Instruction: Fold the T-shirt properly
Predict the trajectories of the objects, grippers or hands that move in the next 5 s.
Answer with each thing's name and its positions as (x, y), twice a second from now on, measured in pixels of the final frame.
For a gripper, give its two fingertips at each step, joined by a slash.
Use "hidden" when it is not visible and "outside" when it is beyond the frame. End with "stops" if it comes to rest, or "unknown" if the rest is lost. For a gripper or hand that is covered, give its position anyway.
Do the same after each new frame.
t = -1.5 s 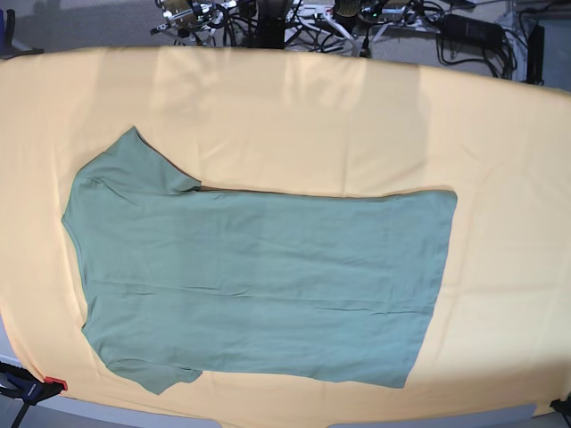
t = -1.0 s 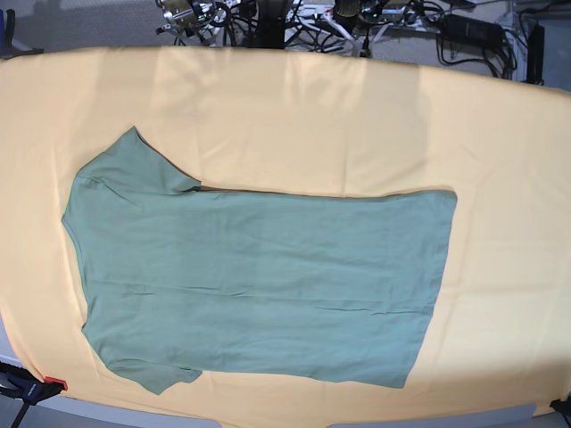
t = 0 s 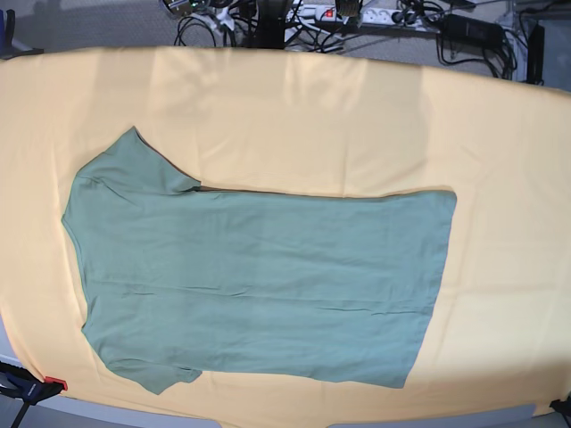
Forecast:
robot's left gripper: outside outside outside (419, 56)/(418, 56) (438, 120)/(438, 120) (462, 170)/(460, 167) (464, 205)/(455, 171) (445, 225)/(440, 193) (426, 235)/(425, 233) (426, 241)/(425, 239) (426, 241)/(425, 239)
robot's right gripper: outside outside outside (154, 12)/(152, 13) (120, 92)/(119, 93) (134, 150)/(133, 151) (141, 142)/(129, 151) (141, 142)/(129, 151) (149, 136)/(116, 162) (140, 123)/(112, 155) (143, 129)/(116, 158)

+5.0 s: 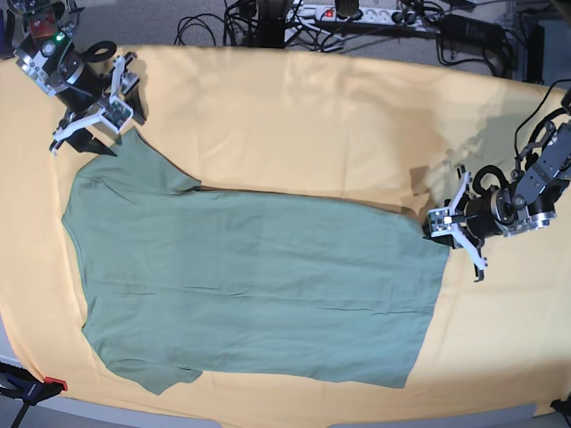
green T-shirt: (247, 276) (248, 278) (248, 279) (243, 269) (245, 220) (250, 196) (249, 191) (249, 197) (249, 218) stops
robot's left gripper: (426, 241)/(425, 239) (424, 240)/(424, 238) (427, 234)/(427, 232) (430, 217)/(430, 215) (439, 148)/(440, 145) (442, 109)/(442, 106) (437, 122)/(437, 120) (425, 160)/(425, 158) (415, 205)/(415, 203) (420, 222)/(419, 220) (435, 249)/(428, 223)
robot's right gripper: (143, 129)/(116, 158) (152, 138)/(128, 166) (126, 169)/(123, 171) (102, 157)/(100, 160) (96, 107)/(94, 110) (104, 63)/(102, 66) (106, 89)/(105, 92) (117, 128)/(115, 131) (105, 176)/(103, 178) (98, 188)/(95, 190) (85, 209)/(63, 225)

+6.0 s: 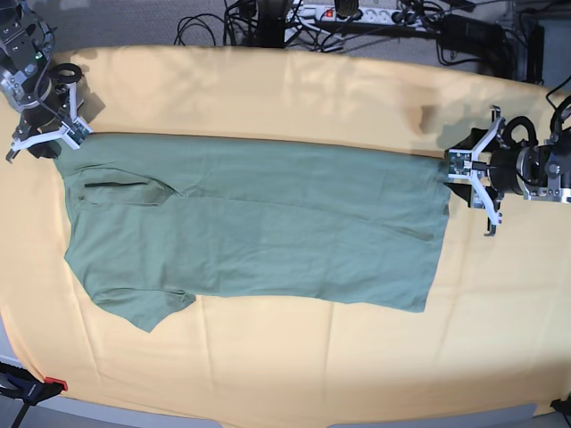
green T-shirt: (248, 222) (248, 222) (248, 222) (248, 222) (248, 222) (248, 222) (248, 222) (248, 222) (248, 222) (244, 215) (236, 190)
robot's left gripper: (446, 187)/(447, 161) (446, 179)/(446, 168) (444, 174)/(447, 143) (438, 175)/(441, 145) (434, 198)/(436, 167) (435, 202)/(436, 170) (434, 186)/(436, 156) (436, 202)/(436, 172) (433, 182)/(433, 180) (435, 169)/(435, 168) (440, 155)/(440, 153)
robot's right gripper: (75, 125)/(58, 146) (66, 134)/(64, 137) (65, 135)/(63, 138) (65, 136)/(63, 139) (65, 136)/(63, 139) (64, 137)/(61, 140) (63, 137)/(61, 140) (63, 137)/(61, 140) (63, 137)/(61, 140) (60, 126)/(59, 129) (40, 95)/(39, 98)

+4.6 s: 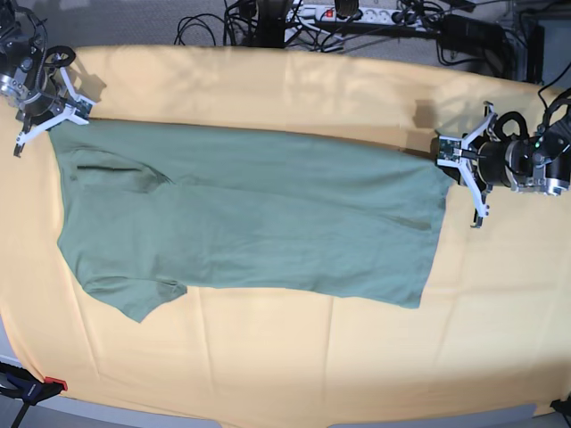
green T-shirt: (244, 213) (234, 185) (238, 165) (238, 164) (240, 160) stops
robot's left gripper: (437, 168)/(438, 167) (439, 150)/(439, 148) (443, 114)/(443, 112) (442, 108)/(442, 106) (441, 101)/(441, 99) (440, 103)/(440, 91) (444, 113)/(445, 83) (448, 155)/(447, 122) (453, 167)/(450, 134) (471, 245)/(456, 223) (478, 265)/(466, 263)
robot's right gripper: (53, 121)/(52, 124) (40, 91)/(39, 95) (47, 74)/(46, 77) (44, 67)/(42, 70) (43, 61)/(42, 65) (43, 63)/(41, 66) (44, 54)/(36, 73) (58, 46)/(50, 65) (48, 83)/(37, 102) (31, 134)/(16, 152) (34, 127)/(18, 143)

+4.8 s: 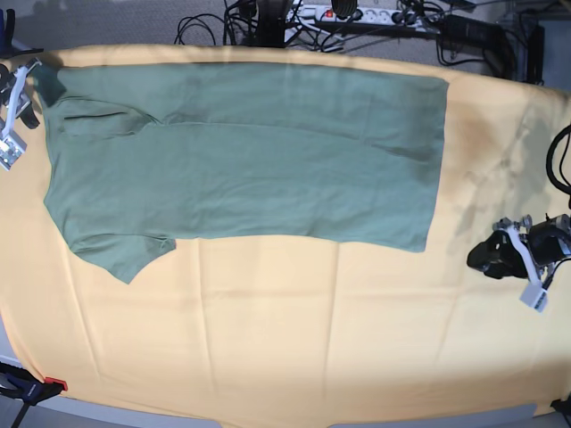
robot's left gripper: (485, 274)/(469, 265) (463, 257)/(451, 256) (435, 254)/(422, 252) (420, 238)/(409, 236) (406, 236)/(395, 234) (413, 232)/(412, 232) (394, 235)/(393, 235) stops
robot's right gripper: (37, 126)/(21, 142) (36, 130)/(19, 146) (36, 130)/(19, 145) (36, 130)/(19, 146) (37, 135)/(20, 150) (23, 192)/(4, 201) (24, 241)/(11, 240) (64, 260)/(55, 255) (95, 256)/(87, 251) (70, 254)/(57, 248) (93, 263)/(82, 256)

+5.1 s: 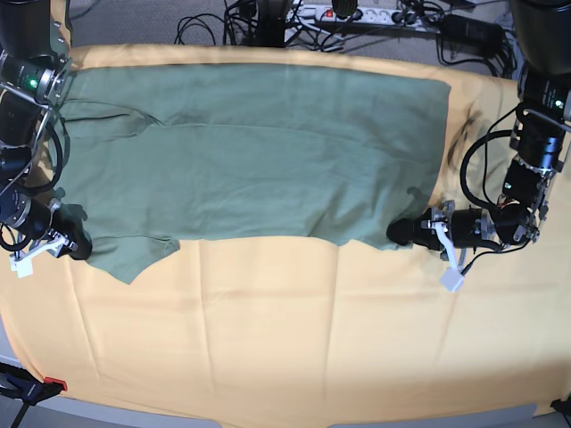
green T-shirt: (241, 158) (241, 174) (241, 184) (239, 189) (238, 194) (236, 192) (235, 186) (232, 179) (227, 171) stops
robot's left gripper: (391, 235)/(391, 235) (391, 243)/(390, 243) (401, 291)/(401, 291) (383, 283)/(382, 282) (369, 262)/(368, 261) (371, 236)/(371, 236) (384, 228)/(383, 227) (409, 226)/(408, 226) (405, 184)/(405, 183) (418, 175)/(416, 170) (420, 179)/(411, 159)
robot's right gripper: (91, 261)/(83, 257) (74, 265)/(72, 264) (74, 298)/(71, 297) (83, 296)/(81, 296) (75, 275)/(73, 275) (72, 257)/(70, 257) (69, 254)/(67, 254) (66, 254)/(63, 254) (65, 249)/(63, 250) (67, 247)/(62, 247) (78, 288)/(60, 288)

